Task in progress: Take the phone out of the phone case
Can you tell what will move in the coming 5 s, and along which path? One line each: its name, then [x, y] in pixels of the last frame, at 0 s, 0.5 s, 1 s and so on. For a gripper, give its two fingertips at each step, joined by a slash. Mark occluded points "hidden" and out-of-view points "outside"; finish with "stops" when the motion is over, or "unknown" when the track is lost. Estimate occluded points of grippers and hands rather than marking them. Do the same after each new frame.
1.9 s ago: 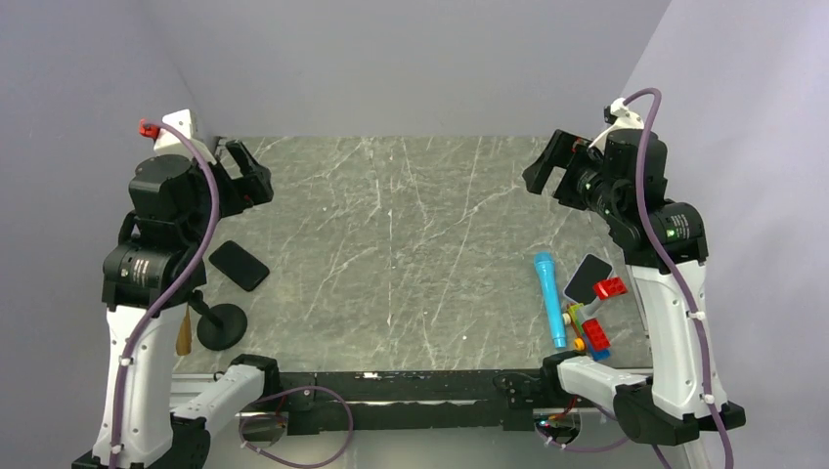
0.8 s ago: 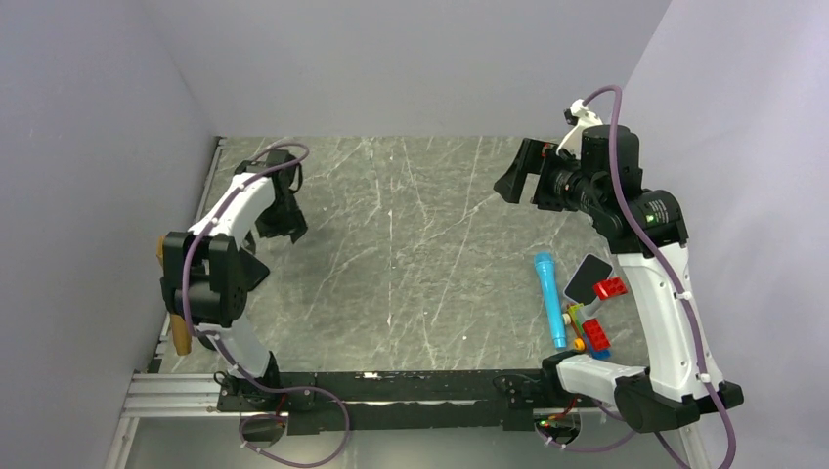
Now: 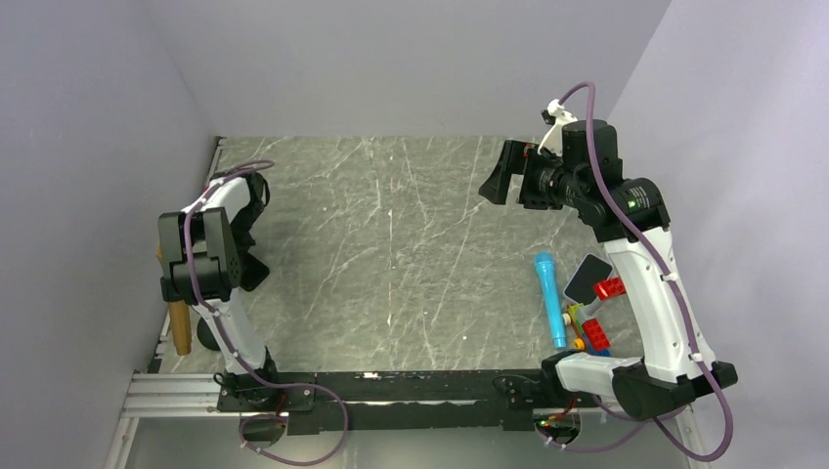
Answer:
black phone: [238, 266] [238, 266] [271, 247] [293, 241] [297, 241] [303, 245] [309, 246] [310, 247] [327, 256] [370, 255] [394, 266]
black phone case: [238, 266] [238, 266] [271, 247] [293, 241] [297, 241] [303, 245] [309, 246] [310, 247] [327, 256] [370, 255] [394, 266]
robot's left gripper: [222, 269]/[222, 269] [216, 285]/[216, 285] [233, 261]/[251, 253] [249, 242]/[281, 228] [275, 226]/[305, 219] [290, 242]/[320, 238] [297, 252]/[325, 251] [299, 257]/[327, 253] [309, 263]/[334, 262] [361, 247]/[385, 257] [383, 256]/[403, 273]
robot's right gripper: [481, 190]/[520, 194] [480, 191]/[519, 195] [482, 190]/[521, 194] [487, 190]/[526, 195] [487, 191]/[527, 195] [487, 193]/[527, 197] [492, 200]/[532, 204] [491, 205]/[530, 210] [482, 209]/[521, 214] [453, 255]/[484, 267] [425, 237]/[443, 253]

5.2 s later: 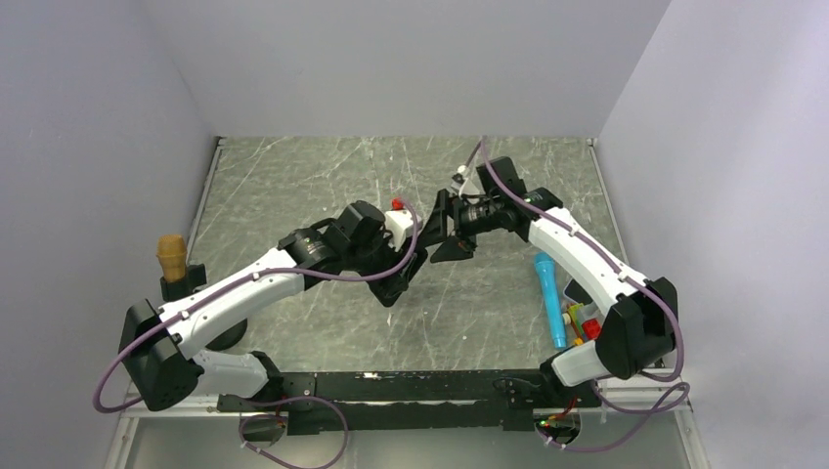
black phone: [398, 273] [399, 284] [427, 233] [410, 206] [403, 211] [404, 229] [408, 248] [401, 219] [394, 203] [387, 199] [384, 208]
black phone case: [398, 273] [399, 284] [427, 233] [410, 206] [403, 211] [404, 229] [408, 248] [401, 219] [394, 203] [387, 199] [384, 208]
robot's left gripper: [386, 266]/[405, 285] [386, 275]/[404, 297] [361, 229]/[392, 221] [386, 211]/[392, 193] [389, 198]/[390, 196] [398, 221]/[399, 221] [403, 240]/[403, 240] [400, 218]/[402, 211] [404, 186]/[404, 185] [397, 188]/[397, 186] [396, 194]/[396, 192]
robot's right gripper: [414, 246]/[430, 258] [408, 273]/[410, 274] [436, 230]/[437, 232] [428, 201]/[428, 203] [408, 204]/[410, 215] [414, 252]/[425, 251] [412, 266]/[413, 266] [401, 237]/[401, 238] [395, 222]/[396, 223] [413, 248]/[415, 248] [409, 250]/[408, 249]

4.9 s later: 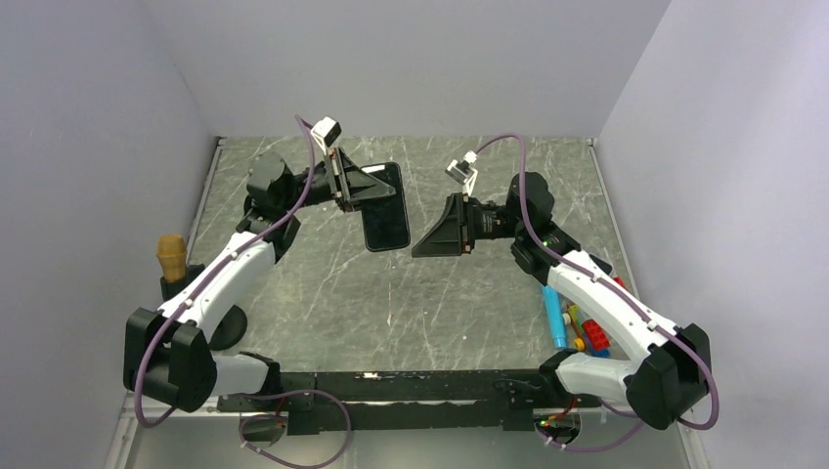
black phone: [383, 207] [382, 212] [363, 216] [364, 208] [372, 190] [373, 189] [369, 190] [367, 191] [366, 191] [368, 190] [376, 185]
black phone case: [383, 207] [382, 212] [363, 216] [364, 208] [372, 190] [373, 189] [369, 190] [367, 191] [366, 191] [368, 190] [376, 185]
robot's left gripper: [396, 192]/[395, 191] [398, 198]/[398, 196] [380, 198]/[378, 196] [388, 191]/[386, 188] [389, 173]/[388, 170] [383, 170]/[382, 169] [379, 170]/[379, 169] [378, 170]/[377, 168] [377, 170]/[377, 168] [378, 170]/[378, 168] [388, 170]/[388, 168]
robot's right gripper: [412, 252]/[411, 251] [400, 254]/[400, 254] [380, 262]/[380, 260] [368, 256]/[368, 253] [390, 233]/[391, 232] [414, 235]/[422, 237] [395, 219]/[396, 221] [392, 225]/[393, 227] [390, 223]/[392, 226] [383, 218]/[386, 222] [379, 216]/[379, 217]

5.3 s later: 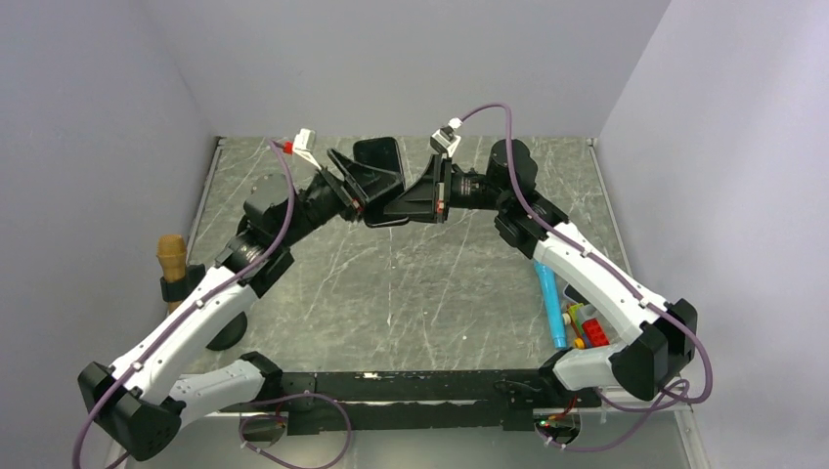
black phone: [381, 181] [388, 177] [396, 175] [399, 172] [400, 170] [400, 167] [400, 171] [396, 208] [394, 230] [411, 230] [441, 230]
black phone case: [381, 181] [388, 177] [396, 175] [399, 173] [400, 171] [400, 170] [399, 173] [394, 204] [378, 203] [362, 183] [359, 185]
robot's left gripper: [393, 191]/[403, 177] [392, 220]/[396, 217] [385, 213]/[388, 210] [386, 204]/[388, 201] [383, 197]/[383, 197] [385, 210]/[385, 210] [384, 211]/[384, 211] [375, 228]/[375, 228] [360, 283]/[368, 278] [351, 241]/[375, 230] [346, 212]/[367, 192]
robot's right gripper: [384, 209]/[384, 210] [395, 198]/[395, 199] [396, 197]/[396, 198] [397, 196]/[398, 197] [397, 190]/[396, 191] [402, 192]/[401, 194] [401, 189]/[400, 191] [395, 202]/[395, 204] [395, 254]/[395, 256] [412, 238]/[412, 239] [442, 255]/[443, 256]

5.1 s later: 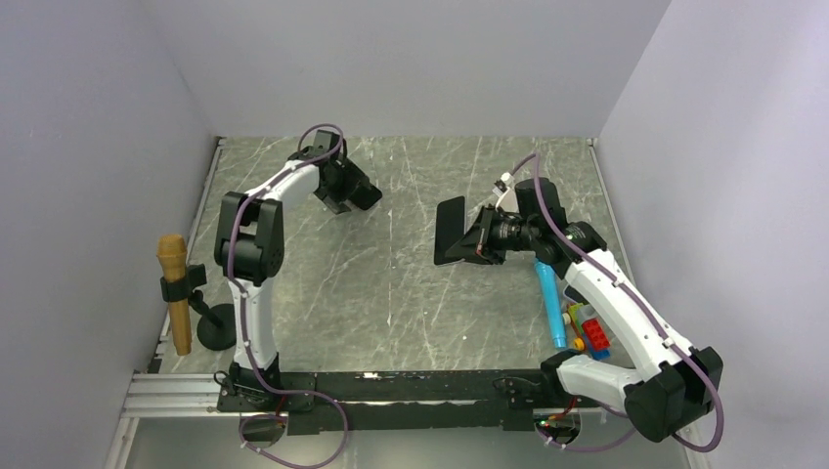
black phone: [449, 231] [466, 211] [470, 207] [471, 220] [472, 226] [473, 221] [474, 223] [469, 228] [447, 238] [425, 249] [401, 259]
black phone case: [359, 185] [358, 186] [345, 190] [347, 193] [351, 196] [350, 196] [343, 202] [334, 222] [337, 261] [340, 300] [342, 319]
robot's left gripper: [351, 209]/[368, 189] [355, 207]/[361, 199] [350, 212]/[350, 212] [330, 221]/[330, 221] [334, 203]/[350, 198] [335, 210]/[345, 207] [337, 213]/[337, 213] [314, 227]/[314, 227] [331, 285]/[331, 285] [328, 325]/[328, 325] [307, 336]/[329, 332]
robot's right gripper: [449, 254]/[450, 254] [465, 233]/[466, 233] [468, 231]/[469, 232] [470, 250]/[471, 251] [472, 254]/[473, 255] [473, 245]/[474, 246] [472, 245]/[473, 246] [473, 253]/[474, 254] [467, 251]/[468, 252] [428, 260]/[429, 261] [400, 274]/[401, 275]

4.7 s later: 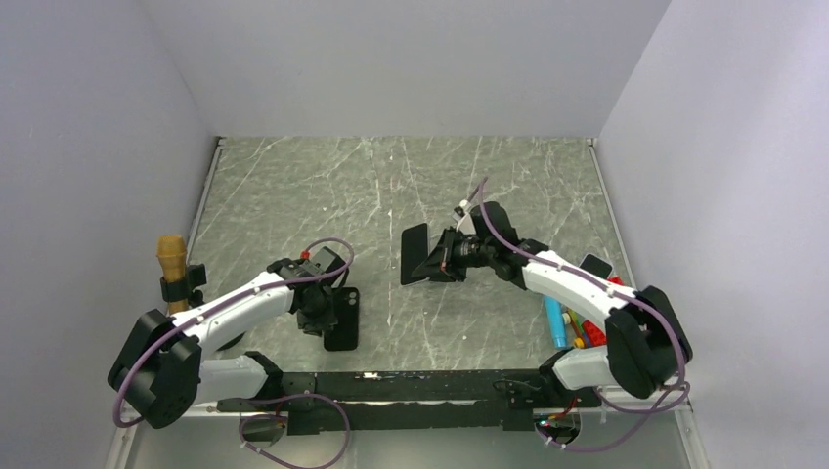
black phone: [414, 254] [389, 263] [356, 257] [339, 253] stops
robot's left gripper: [321, 333]/[326, 333] [302, 315]/[336, 307] [285, 286]/[323, 275] [280, 273]/[319, 273] [286, 257]/[326, 267] [291, 248]/[331, 260] [296, 240]/[336, 252] [288, 237]/[329, 251] [277, 234]/[320, 249] [280, 232]/[323, 248] [283, 229]/[325, 246]
robot's right gripper: [414, 274]/[415, 275] [386, 282]/[388, 282] [356, 275]/[358, 275] [334, 271]/[336, 271] [330, 259]/[361, 265] [431, 209]/[465, 222] [584, 214]/[609, 243] [595, 244]/[619, 273] [585, 257]/[612, 283] [574, 271]/[602, 295] [578, 272]/[600, 290]

